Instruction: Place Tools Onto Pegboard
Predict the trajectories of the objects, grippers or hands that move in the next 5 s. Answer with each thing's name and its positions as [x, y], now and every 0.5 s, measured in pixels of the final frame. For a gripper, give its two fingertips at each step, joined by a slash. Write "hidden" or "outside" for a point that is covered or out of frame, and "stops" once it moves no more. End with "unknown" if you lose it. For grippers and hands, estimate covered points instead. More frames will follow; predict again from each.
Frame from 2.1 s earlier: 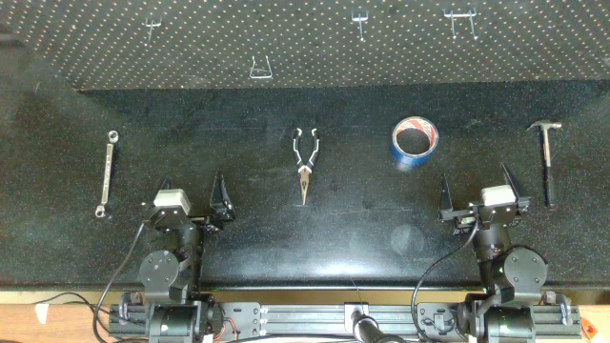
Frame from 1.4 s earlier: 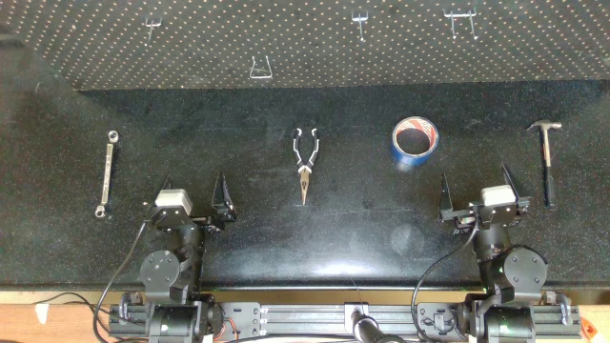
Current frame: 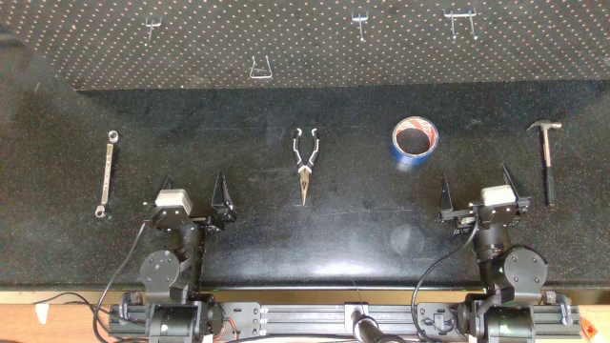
left gripper: [169, 175]/[221, 171] [169, 175]/[221, 171] [169, 175]/[221, 171] [163, 175]/[215, 170] [132, 173]/[184, 161] [96, 182]/[146, 170] [74, 198]/[118, 192] [84, 194]/[122, 191] [88, 179]/[123, 177] [92, 168]/[124, 166] [94, 169]/[126, 167]

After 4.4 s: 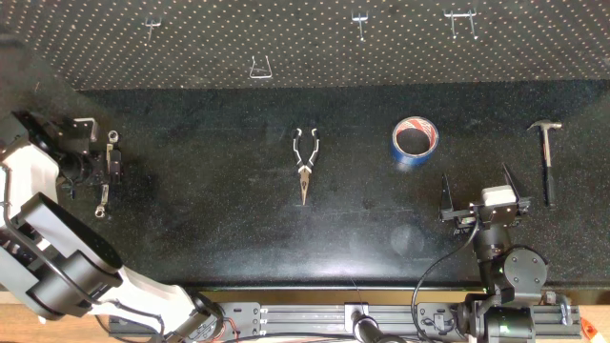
silver ring wrench: [107, 174] [107, 174] [107, 174] [107, 174] [106, 174] [100, 167] [113, 115] [151, 104] [157, 97] [154, 92] [152, 92]
left gripper: [91, 168]/[124, 166] [94, 168]/[126, 167] [96, 169]/[128, 168] [99, 170]/[124, 169] [103, 170]/[113, 169] [97, 162]/[104, 162] [109, 111]/[116, 110] [147, 101]/[154, 100] [153, 94]/[160, 93] [150, 90]/[158, 89] [148, 90]/[156, 89]

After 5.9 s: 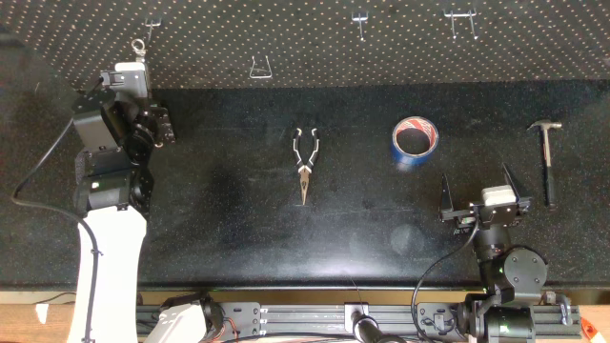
silver ring wrench: [149, 94] [153, 96] [156, 92] [158, 83] [161, 71] [168, 57] stops
left gripper: [145, 91]/[152, 91] [149, 93]/[157, 92] [153, 90]/[160, 89] [154, 81]/[162, 80] [151, 80]/[166, 78] [130, 117]/[178, 113] [174, 136]/[224, 133] [242, 145]/[289, 142] [283, 145]/[326, 144] [289, 145]/[330, 145] [289, 146]/[328, 146]

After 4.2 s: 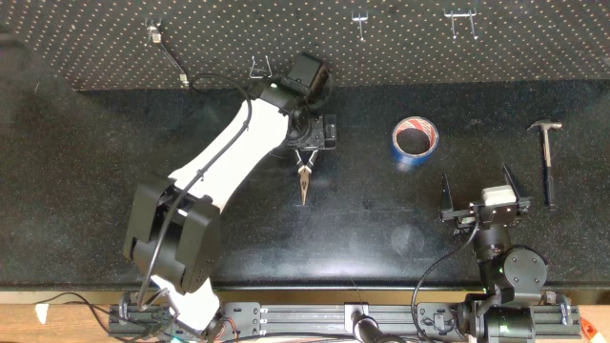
left gripper: [289, 144]/[331, 144] [289, 145]/[329, 145] [289, 146]/[328, 146] [289, 147]/[327, 147] [289, 148]/[327, 148] [290, 150]/[327, 150] [291, 150]/[326, 150] [292, 150]/[321, 150] [294, 151]/[315, 151] stops

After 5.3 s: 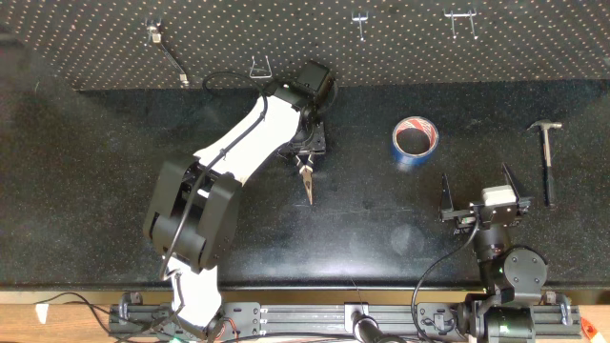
black and white needle-nose pliers: [305, 163] [303, 167] [244, 165] [236, 100] [229, 78] [241, 69] [254, 60] [256, 62] stops
left gripper: [295, 151]/[315, 151] [293, 153]/[313, 153] [228, 153]/[250, 148] [220, 88]/[242, 82] [212, 63]/[233, 58] [225, 55]/[246, 51] [239, 47]/[258, 43] [243, 49]/[262, 45] [247, 51]/[266, 48] [246, 52]/[269, 48] [235, 48]/[275, 42]

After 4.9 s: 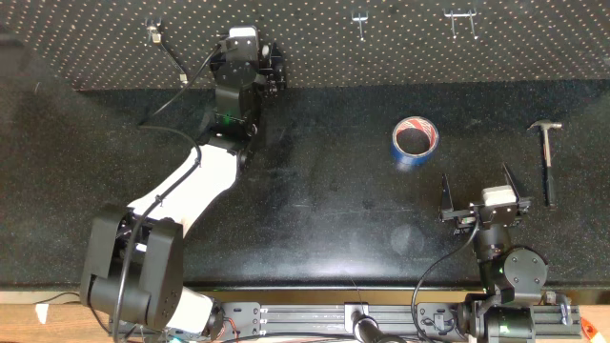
left gripper: [236, 50]/[275, 44] [228, 40]/[274, 36] [198, 47]/[248, 43] [160, 112]/[214, 105] [155, 148]/[207, 139] [157, 171]/[208, 159] [163, 180]/[214, 168] [168, 177]/[219, 170] stops

